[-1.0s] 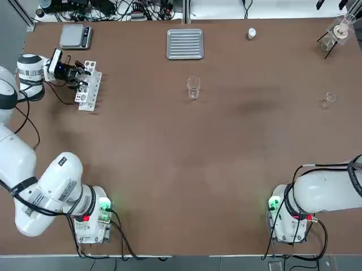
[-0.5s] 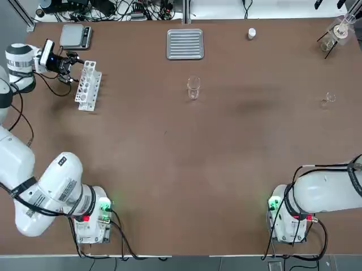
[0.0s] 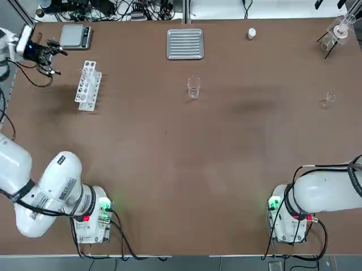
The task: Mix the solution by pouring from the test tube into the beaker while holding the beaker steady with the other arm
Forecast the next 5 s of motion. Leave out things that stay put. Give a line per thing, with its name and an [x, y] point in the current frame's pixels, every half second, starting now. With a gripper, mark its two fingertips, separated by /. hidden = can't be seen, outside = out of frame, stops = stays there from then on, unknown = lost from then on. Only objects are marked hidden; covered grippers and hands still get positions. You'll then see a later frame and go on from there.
left gripper: [67, 55]/[61, 74] [57, 22]/[48, 40] [68, 8]/[59, 26] outside outside outside outside outside outside outside outside

